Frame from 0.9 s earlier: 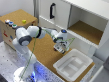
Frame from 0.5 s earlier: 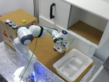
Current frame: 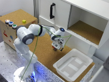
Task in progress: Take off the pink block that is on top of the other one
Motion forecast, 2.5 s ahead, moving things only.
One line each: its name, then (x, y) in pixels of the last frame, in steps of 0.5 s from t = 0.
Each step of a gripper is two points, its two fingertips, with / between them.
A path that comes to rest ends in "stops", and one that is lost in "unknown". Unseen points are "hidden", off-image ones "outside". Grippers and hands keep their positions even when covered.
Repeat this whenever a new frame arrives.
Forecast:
pinkish-red block: (53, 46) (50, 45) stops
gripper: (56, 45)/(56, 45) (52, 43)/(52, 43) (54, 42)/(54, 42) (57, 45)/(55, 43) (59, 48)/(54, 44) (57, 48)/(53, 45)

